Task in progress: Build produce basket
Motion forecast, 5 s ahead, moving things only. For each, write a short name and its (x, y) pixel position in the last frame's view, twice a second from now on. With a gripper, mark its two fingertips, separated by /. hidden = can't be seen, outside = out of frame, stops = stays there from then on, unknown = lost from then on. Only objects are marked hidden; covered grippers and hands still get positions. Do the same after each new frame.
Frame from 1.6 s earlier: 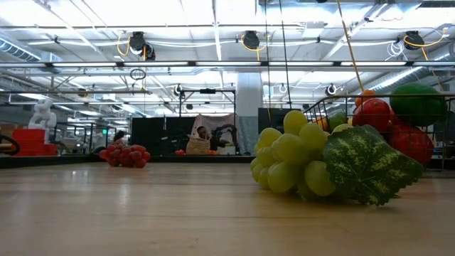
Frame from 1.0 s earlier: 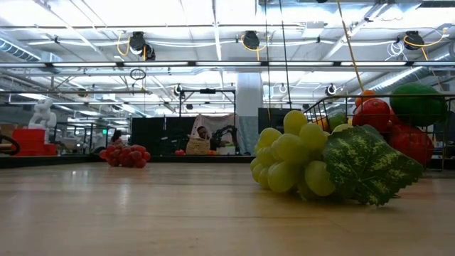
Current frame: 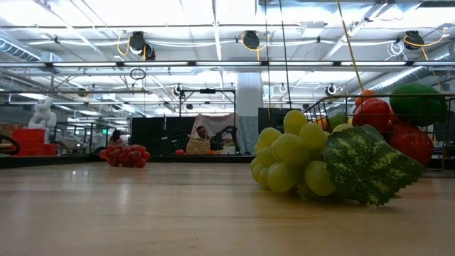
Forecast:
green lime: hidden hidden hidden hidden hidden hidden hidden hidden (310, 75) (316, 92) hidden
robot's right gripper: outside outside outside outside outside outside outside (297, 17)/(305, 31) (305, 71)/(316, 82) (307, 85)/(319, 97) (301, 66)/(313, 85)

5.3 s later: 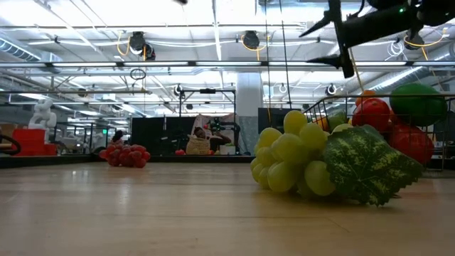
red grape bunch: (125, 156) (125, 156) (125, 156) (125, 156) (125, 156) (126, 155) (126, 155) (127, 154) (127, 154) (144, 128) (167, 89)
robot's left gripper: (188, 2)/outside (144, 63)/(155, 52) (99, 116)/(117, 116) (109, 133)/(128, 132) (107, 147)/(120, 147) (112, 156)/(125, 155) (121, 155)/(131, 154) (120, 161)/(126, 161) (133, 155)/(134, 155) (156, 113)/(156, 113) (175, 61)/(175, 61)
robot's right gripper: (300, 39)/(306, 61) (297, 22)/(300, 48) (297, 18)/(300, 45) (297, 13)/(300, 41) (297, 13)/(300, 41) (297, 13)/(300, 41) (297, 13)/(300, 41) (297, 13)/(300, 41) (297, 13)/(300, 41) (296, 16)/(300, 43) (296, 18)/(300, 45)

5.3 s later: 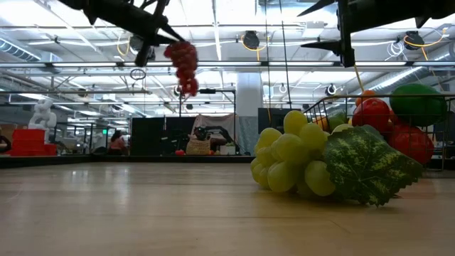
red grape bunch: (183, 66) (176, 60) (160, 62) (160, 63) (171, 41) (182, 19) (191, 1) (191, 1) (191, 1) (196, 1) (208, 1)
robot's left gripper: (188, 46)/(188, 46) (173, 39)/(173, 39) (157, 41)/(156, 41) (157, 41)/(157, 41) (182, 19)/(182, 19) outside outside outside outside outside outside
robot's right gripper: (296, 18)/(300, 45) (297, 12)/(300, 40) (297, 9)/(299, 37) (297, 7)/(299, 36) (297, 9)/(299, 37) (297, 9)/(300, 37) (297, 9)/(300, 37) (297, 11)/(300, 38) outside/(293, 6) outside outside

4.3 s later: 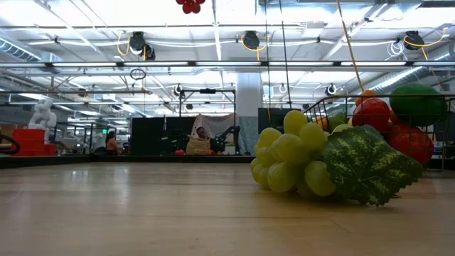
red grape bunch: (191, 1) (203, 1) (216, 1) (222, 0) (227, 0) (227, 1) (234, 1) (275, 2) (305, 24) (307, 64) (310, 89)
robot's right gripper: outside outside outside outside outside outside outside outside (297, 0)/(297, 0) (300, 51)/(300, 51) (307, 73)/(307, 73)

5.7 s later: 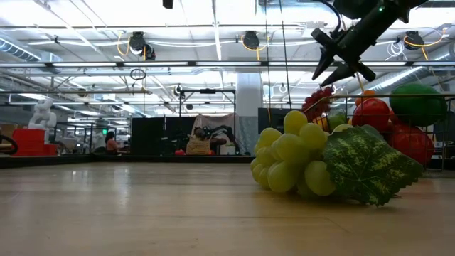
green grape bunch with leaf: (331, 159) (331, 159) (331, 159) (331, 159) (331, 159) (331, 159) (329, 159) (323, 159) (321, 159) (324, 160) (327, 160)
robot's right gripper: (313, 79)/(321, 85) (312, 50)/(323, 64) outside/(317, 12) outside outside outside (326, 63)/(395, 110) (322, 147)/(379, 180) (329, 160)/(377, 187) (327, 132)/(372, 165) (317, 124)/(378, 172)

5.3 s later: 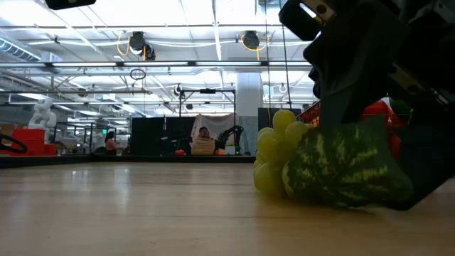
green grape bunch with leaf: (328, 161) (315, 161) (303, 162) (227, 96) hidden hidden hidden hidden hidden hidden hidden
robot's left gripper: outside outside outside outside outside (108, 4)/outside (157, 14)/outside (184, 20)/outside (185, 20)/outside (189, 27)/outside (191, 30)/(200, 4)
robot's right gripper: (315, 164)/(382, 212) (268, 162)/(320, 202) (280, 177)/(298, 191) (214, 76)/(225, 94) outside outside outside outside outside outside outside

